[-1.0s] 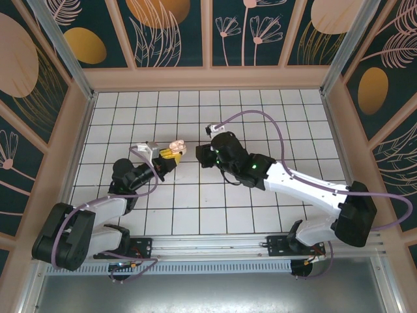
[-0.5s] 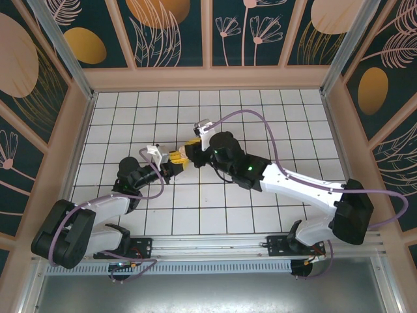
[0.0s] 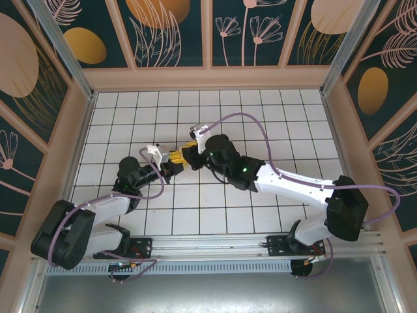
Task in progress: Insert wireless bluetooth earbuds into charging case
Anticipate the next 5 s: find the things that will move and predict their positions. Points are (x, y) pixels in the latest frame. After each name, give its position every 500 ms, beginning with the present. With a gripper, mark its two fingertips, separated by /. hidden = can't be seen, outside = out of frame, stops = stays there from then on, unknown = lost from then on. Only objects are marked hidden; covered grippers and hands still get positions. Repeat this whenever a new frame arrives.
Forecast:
robot's right gripper: (182, 147)/(185, 145) (182, 149)/(185, 147) (183, 148)/(186, 146) (182, 149)/(185, 146) (182, 150)/(185, 147) (182, 152)/(185, 149) (181, 153)/(185, 149) (181, 154)/(186, 148) (182, 154)/(188, 147) (185, 152)/(193, 144) (195, 139)/(204, 128)

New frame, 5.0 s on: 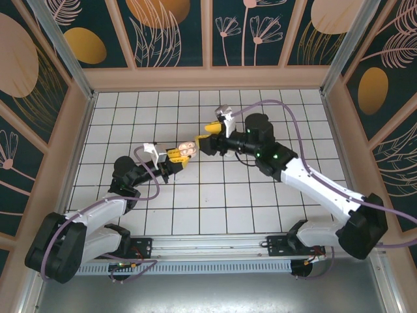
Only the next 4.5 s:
pink charging case: (187, 149) (186, 149) (191, 142) (212, 147) (212, 149) (210, 151) stops
robot's left gripper: (186, 153)/(187, 156) (186, 153)/(187, 155) (188, 144)/(190, 146) (210, 149)/(212, 148) (214, 150)/(216, 149) (207, 155)/(213, 151) (179, 143)/(197, 133) (106, 166)/(129, 155) (106, 148)/(130, 142) (105, 148)/(128, 140)
robot's right gripper: (195, 139)/(204, 128) (183, 150)/(186, 141) (207, 134)/(215, 129) (243, 142)/(253, 145) (255, 127)/(265, 132) (258, 133)/(268, 136) (273, 138)/(292, 145) (283, 154)/(305, 158) (278, 147)/(300, 147) (278, 143)/(300, 143)

